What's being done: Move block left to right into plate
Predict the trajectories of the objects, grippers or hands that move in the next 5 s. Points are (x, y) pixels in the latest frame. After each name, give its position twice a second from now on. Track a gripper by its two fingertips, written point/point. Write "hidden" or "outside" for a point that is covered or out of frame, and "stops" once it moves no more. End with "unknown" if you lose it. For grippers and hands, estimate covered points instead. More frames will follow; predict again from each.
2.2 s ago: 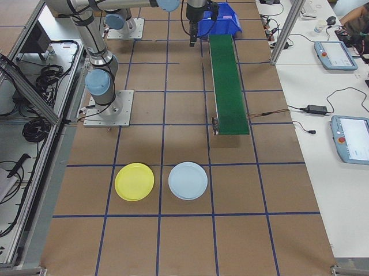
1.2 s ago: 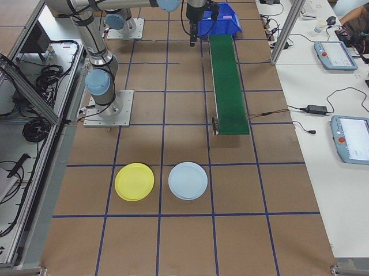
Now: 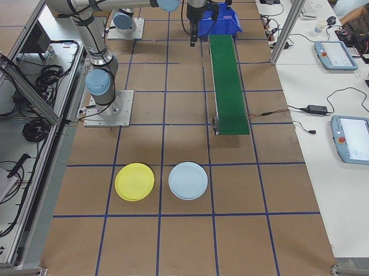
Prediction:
purple block: hidden hidden hidden hidden hidden (223, 32) (220, 37) (220, 42) (220, 45) (221, 49) (221, 52)
robot's left gripper: (229, 5)/(230, 11) (230, 16)/(231, 22) (229, 23)/(230, 26) (231, 18)/(231, 21) (227, 6)/(228, 9) (225, 28)/(225, 32) (222, 35)/(221, 43) (223, 28)/(222, 36) (224, 9)/(222, 17) (221, 7)/(214, 12) (219, 11)/(209, 15)

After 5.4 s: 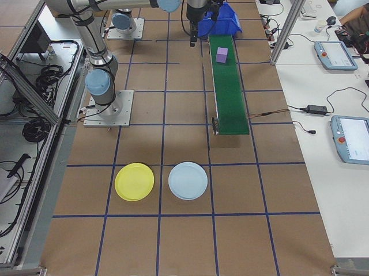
purple block: (221, 55) (222, 58) (223, 62) (223, 66) (224, 69) hidden hidden hidden hidden (227, 92) (227, 97)
yellow block: hidden hidden hidden hidden hidden hidden (220, 34) (219, 37) (219, 42) (219, 46) (219, 49)
robot's left gripper: (219, 13)/(208, 17) (219, 17)/(208, 20) (219, 22)/(209, 24) (216, 26)/(210, 28) (221, 18)/(216, 20) (227, 9)/(224, 13) (224, 27)/(222, 31) (220, 38)/(217, 46) (222, 34)/(221, 42) (218, 9)/(216, 17) outside
robot's right gripper: (192, 34)/(193, 46) (192, 34)/(193, 46) (192, 34)/(193, 46) (192, 34)/(193, 46) (194, 34)/(194, 47) (207, 48)/(205, 63) (221, 83)/(220, 99) (229, 99)/(228, 115) (234, 100)/(234, 117) (236, 98)/(235, 115) (237, 96)/(235, 112)

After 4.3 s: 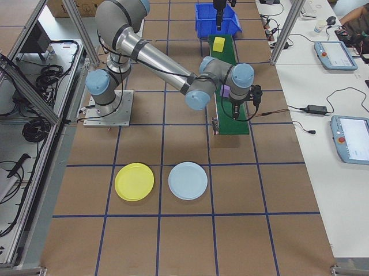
purple block: (227, 90) (227, 95) (228, 99) (228, 104) (229, 109) (229, 115) (226, 123) (211, 144) (196, 164) (189, 175) (190, 173)
yellow block: (219, 44) (219, 48) (220, 51) (220, 55) (221, 59) (221, 63) (222, 67) (223, 71) (223, 74) (224, 79) (224, 82)
robot's left gripper: (222, 23)/(220, 31) outside outside outside outside outside outside stops
robot's right gripper: (235, 99)/(235, 115) (236, 97)/(235, 114) (237, 95)/(234, 112) (236, 96)/(233, 112) (235, 98)/(233, 115) (235, 110)/(233, 117) (231, 119)/(231, 125) (212, 145)/(214, 152) (192, 163)/(195, 182) (191, 165)/(193, 184) (215, 140)/(218, 158)

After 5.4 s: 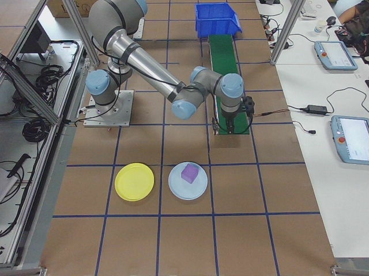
yellow block: hidden hidden (226, 95) (227, 100) (227, 105) (219, 111) (205, 123) (167, 156) (144, 174) (139, 176) (139, 176)
robot's right gripper: (228, 114)/(230, 130) (238, 91)/(236, 107) (239, 86)/(235, 102) (236, 91)/(232, 106) (232, 102)/(231, 110) (227, 111)/(227, 116) (208, 124)/(208, 130) (170, 155)/(169, 162) (143, 166)/(140, 177) (141, 167)/(136, 186) (149, 165)/(144, 184)

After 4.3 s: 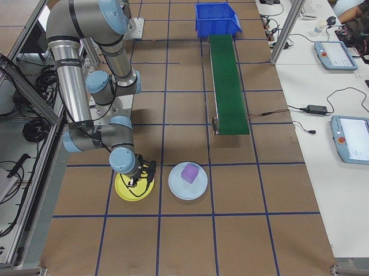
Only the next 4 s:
robot's right gripper: (141, 166)/(137, 182) (142, 168)/(137, 187) (171, 145)/(168, 164) (188, 97)/(186, 112) (195, 56)/(195, 69) (200, 37)/(199, 49) stops

